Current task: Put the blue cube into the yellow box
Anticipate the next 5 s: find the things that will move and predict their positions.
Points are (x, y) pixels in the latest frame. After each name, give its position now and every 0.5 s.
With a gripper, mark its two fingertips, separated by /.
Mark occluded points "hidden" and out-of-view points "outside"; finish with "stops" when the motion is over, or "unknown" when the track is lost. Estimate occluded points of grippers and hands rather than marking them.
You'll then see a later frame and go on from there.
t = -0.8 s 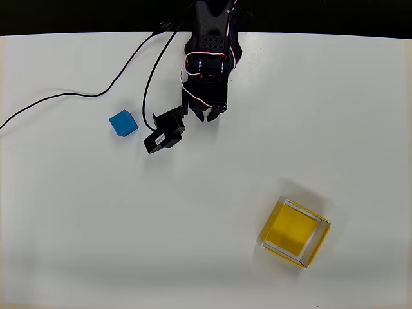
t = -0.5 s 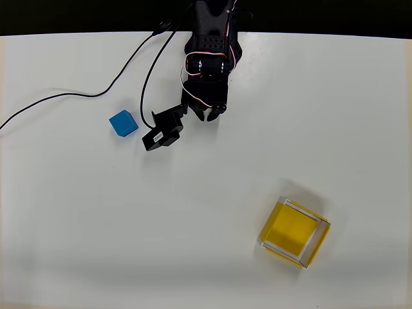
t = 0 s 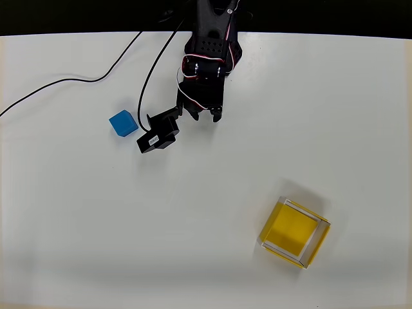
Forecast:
blue cube: (124, 123) (124, 123) (124, 123) (124, 123) (124, 123) (124, 123) (123, 122) (124, 129) (140, 175) (203, 230) (254, 251)
gripper: (197, 120)/(210, 122) (151, 120)/(181, 136) (114, 106)/(140, 137) (103, 107)/(124, 140) (104, 112)/(123, 143) (110, 118)/(127, 144) (114, 120)/(125, 137) (117, 122)/(128, 135) (120, 177)/(137, 188) (190, 249)/(214, 251) (257, 276)/(281, 271)

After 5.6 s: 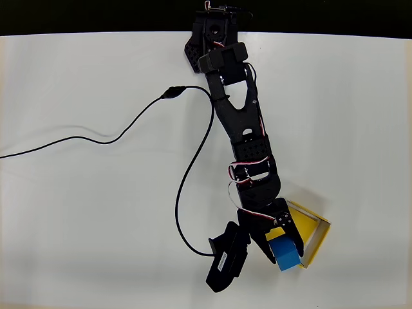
blue cube: (285, 252) (287, 244) (290, 236) (292, 230) stops
gripper: (277, 266)/(298, 261) (290, 254)/(309, 249) (289, 244)/(306, 238) (286, 242)/(306, 234) (276, 258)/(298, 249) (234, 250)/(239, 249) (221, 184)/(221, 184) (212, 153)/(212, 153) (209, 121)/(209, 121) stops

